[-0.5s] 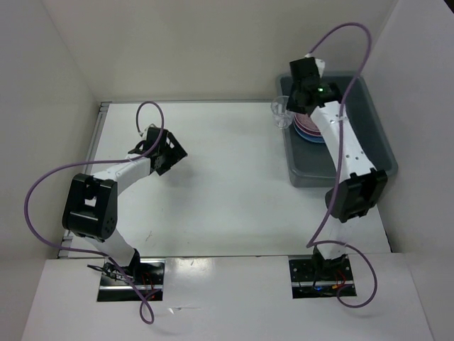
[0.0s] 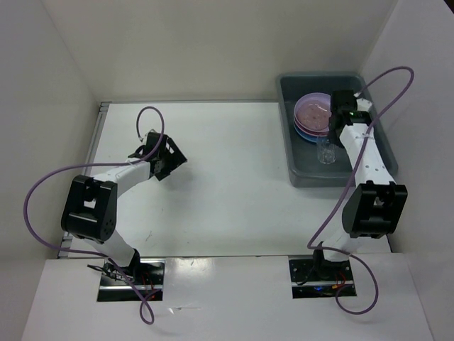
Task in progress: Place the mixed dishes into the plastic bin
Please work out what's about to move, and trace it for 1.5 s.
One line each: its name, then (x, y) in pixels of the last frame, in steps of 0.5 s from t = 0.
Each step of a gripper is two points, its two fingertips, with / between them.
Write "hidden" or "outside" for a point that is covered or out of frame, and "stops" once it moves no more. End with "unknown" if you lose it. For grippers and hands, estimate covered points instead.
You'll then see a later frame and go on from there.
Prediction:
clear plastic cup: (326, 150) (314, 163) stops
robot's right gripper: (341, 145)/(341, 145) (325, 162)/(325, 162) (315, 147)/(335, 159) (299, 142)/(319, 150)

